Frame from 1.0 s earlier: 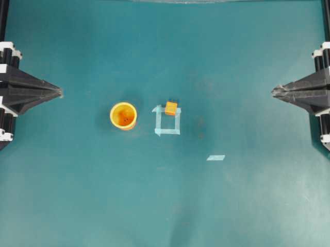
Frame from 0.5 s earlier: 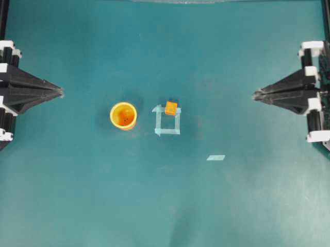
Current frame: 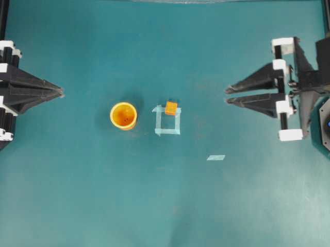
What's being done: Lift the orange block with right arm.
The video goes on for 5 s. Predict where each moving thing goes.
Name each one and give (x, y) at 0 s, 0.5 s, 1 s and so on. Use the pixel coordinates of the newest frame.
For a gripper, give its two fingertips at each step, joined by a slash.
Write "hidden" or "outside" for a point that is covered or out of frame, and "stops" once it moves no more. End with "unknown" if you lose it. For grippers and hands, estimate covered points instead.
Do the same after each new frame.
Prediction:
orange block: (171, 108) (171, 108) (171, 108) (171, 108) (171, 108) (171, 108) (171, 108) (171, 107) (167, 101) (162, 92) (164, 87)
robot's right gripper: (230, 111)/(229, 83) (196, 120)/(195, 79) (170, 112)/(177, 78) (164, 117)/(172, 86) (163, 119)/(170, 90) (170, 123)/(178, 95) (169, 123)/(176, 95) (170, 119)/(175, 99) (167, 115)/(172, 93) (162, 106)/(168, 83) (163, 101)/(170, 77)

